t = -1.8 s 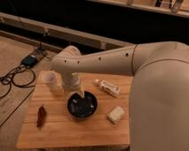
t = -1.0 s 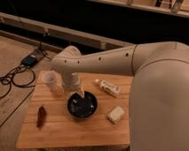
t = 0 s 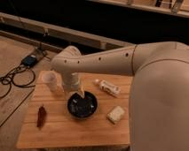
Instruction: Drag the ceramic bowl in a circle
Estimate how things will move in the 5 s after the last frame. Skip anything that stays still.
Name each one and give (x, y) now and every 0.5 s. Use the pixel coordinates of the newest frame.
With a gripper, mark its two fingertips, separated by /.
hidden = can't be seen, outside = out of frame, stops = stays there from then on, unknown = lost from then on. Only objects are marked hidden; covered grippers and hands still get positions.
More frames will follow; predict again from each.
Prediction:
black ceramic bowl: (82, 105) (82, 105) (82, 105) (82, 105) (82, 105) (82, 105) (82, 105) (85, 105) (89, 101) (86, 97) (71, 108)
robot's right gripper: (66, 99)/(84, 97) (66, 99)/(84, 97) (66, 99)/(84, 97) (78, 96)/(95, 95) (89, 98)/(105, 98) (91, 104)/(106, 106) (91, 107)/(105, 109) (97, 108)/(100, 108) (104, 103)/(105, 103) (99, 98)/(100, 98) (86, 106)/(88, 106)

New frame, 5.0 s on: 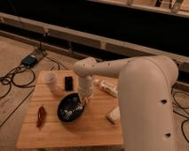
black ceramic bowl: (71, 108) (75, 120) (87, 112) (95, 103) (81, 96) (71, 109) (75, 117) (83, 112) (79, 106) (77, 105) (77, 105)
robot's right gripper: (86, 106)/(88, 106) (89, 116)/(91, 116) (106, 114)/(107, 114) (109, 103)/(110, 103) (95, 97)/(96, 97) (82, 106)/(83, 106) (89, 117)/(90, 117) (101, 113)/(102, 113) (93, 106)/(94, 106) (85, 108)/(98, 109) (82, 106)/(101, 108)

